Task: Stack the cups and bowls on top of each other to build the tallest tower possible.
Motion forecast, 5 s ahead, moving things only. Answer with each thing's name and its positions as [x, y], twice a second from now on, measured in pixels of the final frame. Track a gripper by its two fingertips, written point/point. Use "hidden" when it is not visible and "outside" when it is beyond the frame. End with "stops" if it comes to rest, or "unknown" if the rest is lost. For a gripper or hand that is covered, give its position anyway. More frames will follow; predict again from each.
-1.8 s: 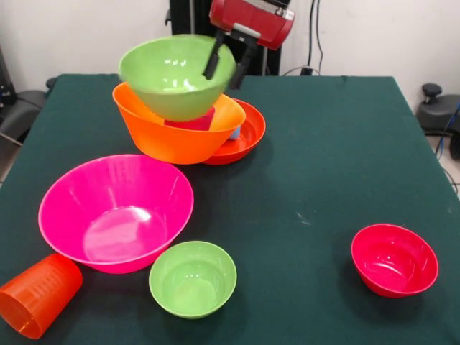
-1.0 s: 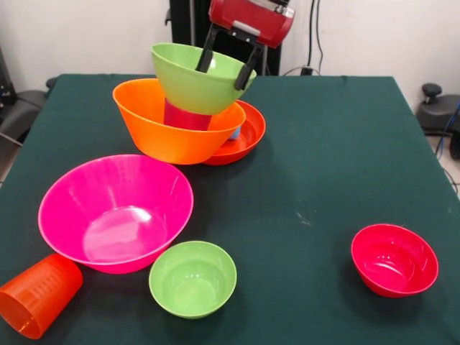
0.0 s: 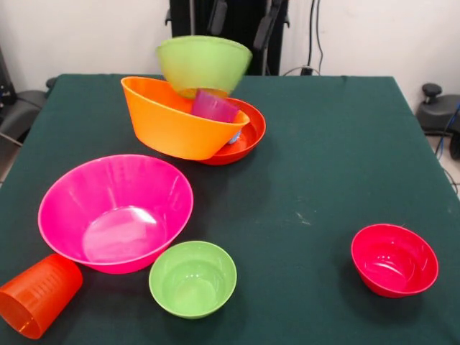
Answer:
large green bowl: [204, 67] [234, 67] [284, 87] [283, 93] stops
gripper: [257, 44]/[223, 33] [273, 27]/[238, 16] outside outside outside [383, 5]/outside [410, 31]/[371, 23] [389, 61]/[353, 53] [345, 86]/[311, 78] [325, 94]/[293, 86] [323, 96]/[293, 88]

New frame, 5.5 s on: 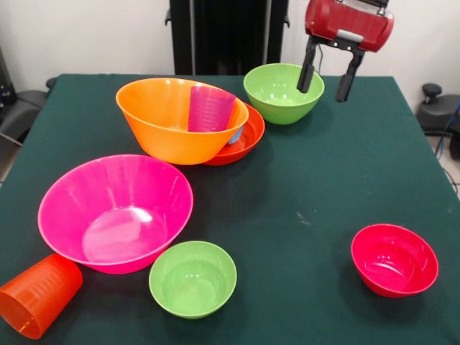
gripper: [339, 99]/[311, 92] [340, 103]/[313, 96] [318, 107]/[292, 100] [297, 109]/[273, 102] [299, 110]/[275, 103] [318, 102]/[293, 91] [339, 76]/[310, 62] [240, 108]/[214, 96] [258, 76]/[235, 66] [310, 69]/[285, 63] [332, 73]/[307, 68]

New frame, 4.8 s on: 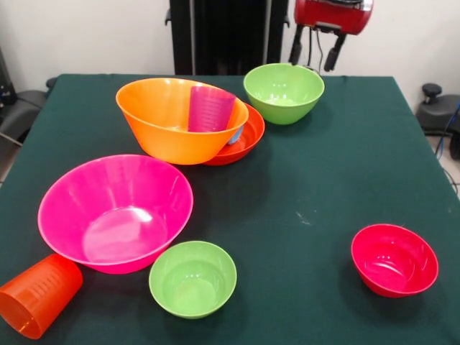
gripper: [327, 70]/[301, 65] [339, 76]/[314, 73] [346, 81]/[323, 78] [339, 85]/[318, 83] [329, 93]/[308, 92] [322, 103]/[303, 102] [313, 104]/[313, 104] [312, 104]/[312, 104] [318, 104]/[299, 103] [315, 105]/[295, 103] [310, 109]/[290, 107]

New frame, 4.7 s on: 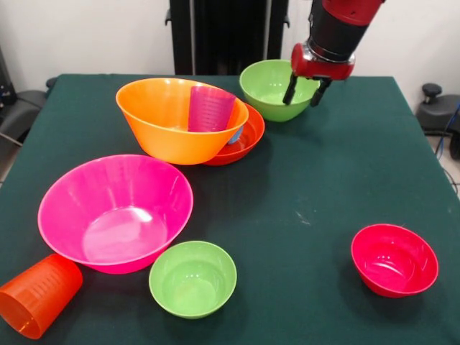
large green bowl: [280, 90] [277, 85] [264, 83] [260, 83] [264, 85] stops
gripper: [315, 105]/[295, 103] [309, 109]/[290, 108] [289, 100]/[270, 95] [276, 84]/[256, 75] [266, 76]/[246, 66] [276, 85]/[255, 76] [305, 99]/[283, 99] [341, 95]/[320, 101] [339, 80]/[319, 81] [311, 61]/[289, 53] [286, 60]/[265, 50]

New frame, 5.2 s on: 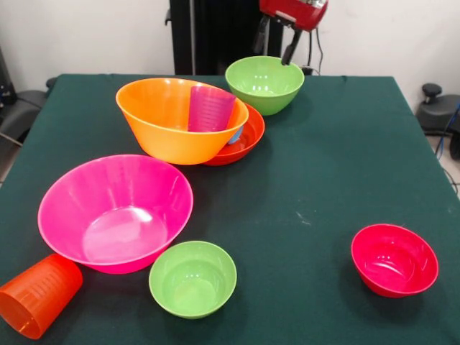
large green bowl: [264, 85] [264, 85] [264, 85] [264, 85] [264, 85] [264, 85] [264, 85] [264, 85] [264, 85] [259, 84] [247, 81]
gripper: [283, 63]/[262, 54] [296, 73]/[274, 65] [313, 84]/[290, 78] [320, 84]/[297, 80] [324, 87]/[301, 83] [324, 91]/[301, 87] [312, 92]/[291, 88] [303, 93]/[282, 89] [295, 100]/[275, 95] [291, 106]/[271, 102] [279, 102]/[275, 102]

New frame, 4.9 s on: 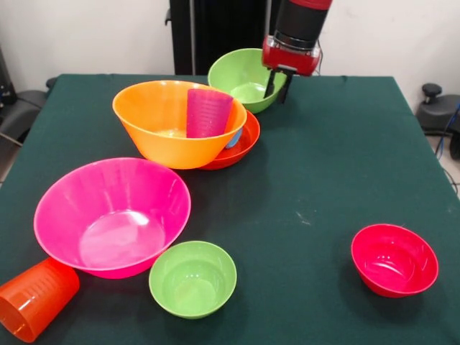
large green bowl: [247, 81] [246, 81] [244, 82] [247, 84] [255, 79] [272, 77] [286, 75] [291, 60] [281, 26] [262, 10] [241, 20]
orange cup: [35, 299] [34, 300] [32, 301] [28, 304] stops
gripper: [279, 103]/[275, 102] [279, 102]/[275, 102] [275, 102]/[272, 101] [276, 96]/[274, 96] [291, 88]/[290, 88] [314, 79]/[314, 79] [332, 74]/[332, 74] [337, 57]/[337, 57] [328, 20]/[328, 20] outside [286, 11]/[286, 11]

